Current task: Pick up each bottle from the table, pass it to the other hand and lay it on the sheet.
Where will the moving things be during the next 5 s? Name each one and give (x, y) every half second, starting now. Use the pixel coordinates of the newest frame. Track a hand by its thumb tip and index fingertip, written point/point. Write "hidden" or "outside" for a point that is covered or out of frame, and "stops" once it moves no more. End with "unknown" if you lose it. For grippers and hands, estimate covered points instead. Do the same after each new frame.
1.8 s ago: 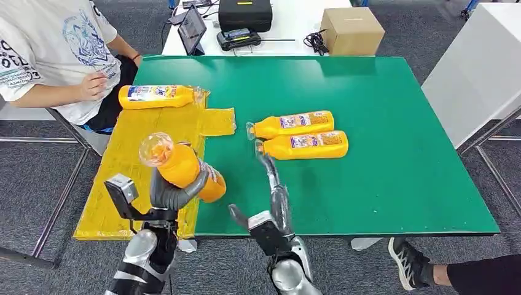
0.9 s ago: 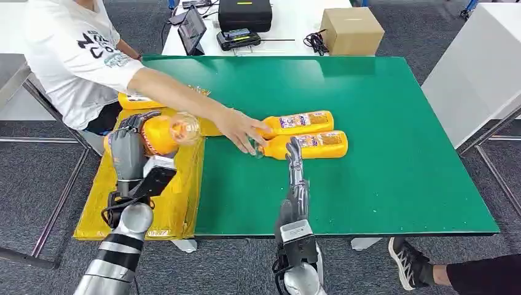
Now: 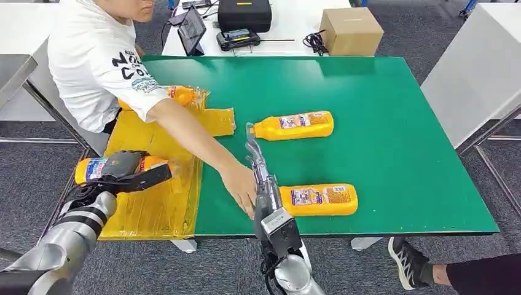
orange detergent bottle: (125, 170) (121, 172) (121, 178) (122, 182) (123, 184) (121, 182) (121, 180) (132, 156) (148, 120) (152, 117) (154, 116)
left robot hand: (137, 182)/(144, 153) (135, 184)/(142, 153) (150, 192)/(149, 152) (148, 184)/(144, 150) (142, 176)/(132, 145) (117, 165)/(88, 135) (103, 166)/(75, 135) (106, 173)/(86, 142) (129, 178)/(104, 146) (164, 184)/(128, 149) (184, 186)/(146, 150)
right robot hand: (257, 204)/(248, 135) (256, 202)/(247, 141) (255, 204)/(243, 144) (248, 200)/(238, 148) (239, 199)/(233, 153) (218, 211)/(231, 158) (239, 200)/(259, 147) (275, 183)/(291, 130) (291, 176)/(298, 123) (307, 168)/(304, 120) (310, 177)/(299, 129)
human hand (person's right) on the left: (260, 192)/(256, 217) (253, 167)/(253, 194) (112, 42)/(116, 53) (88, 86)/(92, 96) (71, 126)/(71, 139) (87, 148)/(70, 177) (89, 160)/(72, 187) (98, 139)/(90, 156) (115, 98)/(111, 113) (109, 86)/(107, 97) outside
human hand (person's left) on the right: (140, 60)/(146, 55) (140, 62)/(147, 56) (139, 65)/(145, 60) (140, 68)/(146, 62) (140, 70)/(146, 63) (138, 68)/(143, 60) (136, 67)/(142, 59) (136, 68)/(142, 60) (136, 68)/(142, 60) (137, 66)/(144, 58) (138, 64)/(146, 56)

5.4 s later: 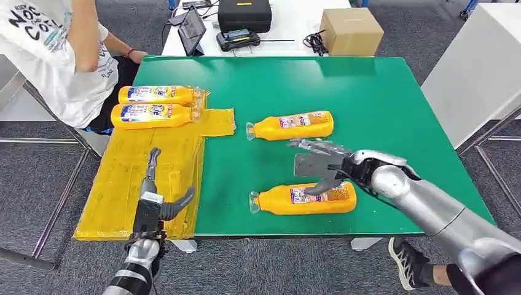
orange detergent bottle: (305, 199) (305, 199) (305, 199) (305, 199) (305, 202) (305, 203) (304, 203) (293, 201) (275, 197) (300, 177) (325, 162)
left robot hand: (192, 187)/(158, 149) (196, 188)/(162, 149) (199, 188)/(165, 149) (202, 188)/(169, 149) (206, 187)/(172, 149) (208, 188)/(175, 149) (209, 190)/(178, 151) (209, 192)/(177, 153) (207, 194)/(175, 157) (202, 189)/(168, 153) (199, 185)/(168, 150)
right robot hand: (305, 192)/(289, 143) (311, 199)/(295, 152) (316, 206)/(301, 161) (321, 214)/(306, 170) (325, 222)/(310, 179) (324, 225)/(310, 182) (320, 224)/(308, 181) (307, 223)/(299, 181) (288, 222)/(286, 182) (297, 204)/(319, 169) (309, 192)/(349, 160)
human hand (person's left) on the right: (139, 62)/(148, 54) (146, 47)/(153, 39) (153, 32)/(157, 24) (159, 20)/(163, 12) (166, 20)/(172, 13) (170, 19)/(176, 14) (168, 21)/(173, 15) (166, 22)/(172, 16) (167, 22)/(173, 16) (165, 21)/(171, 15) (150, 44)/(156, 36)

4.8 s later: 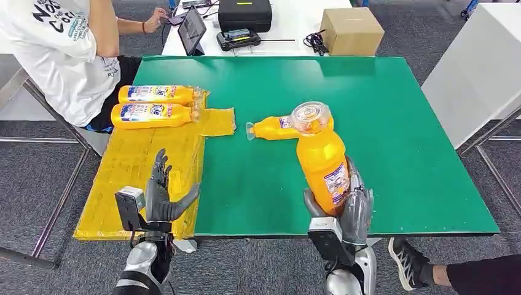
orange detergent bottle: (322, 162) (317, 168) (265, 192) (240, 195) (229, 195) (215, 199) (205, 203) (199, 203) (191, 193) (182, 174) (169, 164)
left robot hand: (198, 185)/(164, 149) (206, 188)/(179, 152) (227, 203)/(208, 162) (235, 212)/(215, 174) (240, 219)/(220, 178) (236, 217)/(221, 172) (229, 215)/(218, 177) (224, 213)/(217, 186) (216, 199)/(207, 175) (204, 175)/(195, 152) (185, 172)/(181, 143)
right robot hand: (307, 192)/(346, 158) (302, 197)/(340, 166) (263, 219)/(286, 185) (243, 224)/(261, 187) (238, 229)/(249, 187) (224, 231)/(234, 189) (215, 233)/(223, 190) (210, 232)/(217, 188) (205, 229)/(215, 180) (203, 223)/(226, 167) (202, 217)/(230, 154)
human hand (person's right) on the left: outside outside (82, 22)/(99, 24) (85, 29)/(101, 30) (92, 36)/(108, 37) (84, 36)/(100, 38) (81, 35)/(97, 38) (80, 34)/(95, 37) (81, 35)/(97, 37) (82, 34)/(98, 38) (162, 68)/(169, 76)
human hand (person's left) on the right: (163, 20)/(168, 14) (137, 67)/(143, 59) (136, 67)/(143, 59) (140, 60)/(146, 52) (155, 30)/(159, 25) (165, 22)/(171, 17) (165, 21)/(172, 17) (165, 20)/(172, 16) (170, 18)/(177, 12) (174, 16)/(183, 10) (159, 35)/(167, 29)

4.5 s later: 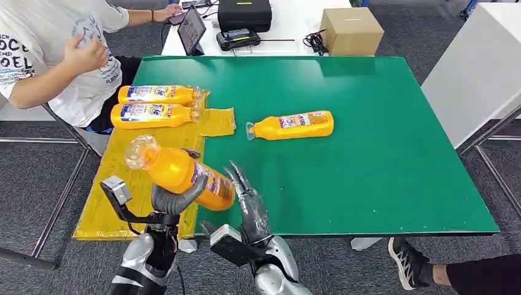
orange detergent bottle: (182, 174) (169, 164) (156, 155) (151, 161) (149, 173) (145, 178) stops
orange detergent bottle: (291, 125) (291, 125) (291, 125) (293, 162) (294, 193) stops
left robot hand: (204, 175)/(195, 152) (185, 172)/(181, 143) (165, 168)/(168, 134) (157, 177)/(165, 142) (157, 188)/(166, 155) (155, 194)/(167, 161) (161, 193)/(170, 156) (171, 191)/(170, 153) (159, 163)/(150, 134) (117, 128)/(87, 99) (116, 136)/(77, 113)
right robot hand: (203, 223)/(226, 167) (202, 217)/(230, 154) (201, 211)/(234, 141) (198, 209)/(232, 138) (195, 212)/(225, 142) (192, 218)/(218, 147) (192, 218)/(218, 149) (190, 220)/(215, 152) (192, 219)/(216, 153) (191, 221)/(214, 156) (227, 200)/(251, 149)
human hand (person's right) on the left: (82, 34)/(98, 38) (162, 68)/(169, 76) (241, 101)/(239, 114) (265, 149)/(257, 169) (228, 139)/(222, 159) (161, 52)/(166, 63) (104, 54)/(114, 55) (111, 53)/(119, 57) stops
human hand (person's left) on the right: (174, 16)/(183, 10) (159, 35)/(167, 29) (144, 54)/(151, 49) outside outside outside (141, 67)/(153, 60) (155, 33)/(161, 27) (164, 29)/(172, 22) (166, 20)/(173, 14) (176, 13)/(186, 6)

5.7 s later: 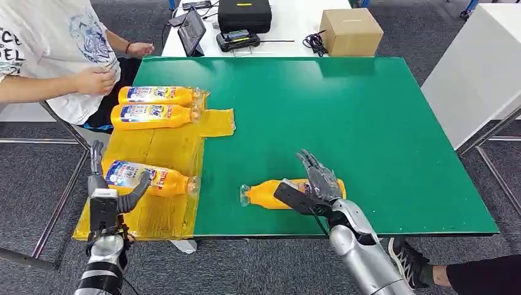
orange detergent bottle: (147, 179) (145, 157) (143, 139) stops
orange detergent bottle: (295, 194) (294, 192) (293, 189) (292, 185) (291, 184) (287, 182) (282, 179) (258, 167) (310, 142) (301, 156) (269, 174)
left robot hand: (147, 171)/(99, 142) (167, 175)/(127, 137) (184, 178)/(147, 134) (193, 180)/(160, 137) (201, 179)/(169, 136) (205, 178)/(173, 135) (208, 179)/(176, 136) (208, 186)/(178, 145) (202, 186)/(170, 147) (213, 196)/(190, 153) (223, 205)/(209, 159)
right robot hand: (282, 192)/(297, 153) (292, 200)/(303, 158) (304, 207)/(308, 160) (315, 205)/(313, 161) (317, 204)/(313, 161) (311, 203)/(307, 163) (303, 201)/(300, 165) (279, 200)/(281, 159) (303, 183)/(337, 149) (292, 197)/(327, 165) (268, 214)/(296, 181)
human hand (person's right) on the left: (107, 68)/(115, 73) (113, 102)/(118, 112) (114, 92)/(118, 101) (163, 17)/(171, 24) (178, 4)/(185, 13) (178, 6)/(185, 15) (170, 7)/(179, 15) (139, 30)/(147, 39) (126, 54)/(130, 60) (112, 49)/(118, 56) (104, 42)/(111, 51)
human hand (person's left) on the right: (147, 54)/(155, 47) (144, 59)/(155, 52) (140, 62)/(150, 56) stops

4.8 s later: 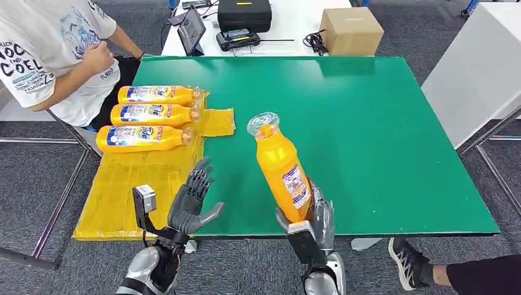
orange detergent bottle: (282, 170) (250, 180) (217, 189) (207, 192) (203, 194) (192, 185) (178, 175) (165, 164) (159, 167) (156, 173) (152, 179)
left robot hand: (222, 204)/(208, 158) (224, 207)/(212, 160) (227, 210)/(217, 163) (224, 208)/(216, 166) (221, 205)/(214, 170) (204, 198)/(201, 163) (183, 190)/(185, 152) (163, 182)/(169, 141) (160, 185)/(166, 143) (161, 190)/(168, 149) (163, 195)/(169, 154)
right robot hand: (278, 210)/(309, 179) (252, 220)/(276, 184) (227, 230)/(244, 189) (219, 232)/(234, 190) (216, 233)/(231, 191) (232, 222)/(244, 177) (253, 209)/(262, 161) (273, 196)/(280, 144) (264, 193)/(280, 139) (247, 193)/(275, 137) (230, 193)/(270, 134)
human hand (person's right) on the left: (103, 42)/(110, 51) (105, 42)/(112, 51) (106, 42)/(114, 51) (108, 44)/(115, 52) (108, 45)/(116, 54) (108, 46)/(115, 54) (108, 46)/(115, 54) (107, 46)/(115, 55) (108, 49)/(115, 56) (109, 51)/(116, 59) (110, 54)/(116, 61)
human hand (person's left) on the right: (139, 60)/(147, 55) (140, 60)/(151, 55) (141, 60)/(154, 55) (141, 60)/(154, 55) (141, 60)/(153, 55) (141, 59)/(154, 54) (142, 59)/(156, 54) (143, 59)/(158, 53) (150, 50)/(162, 44) (157, 40)/(168, 33) (165, 30)/(174, 22)

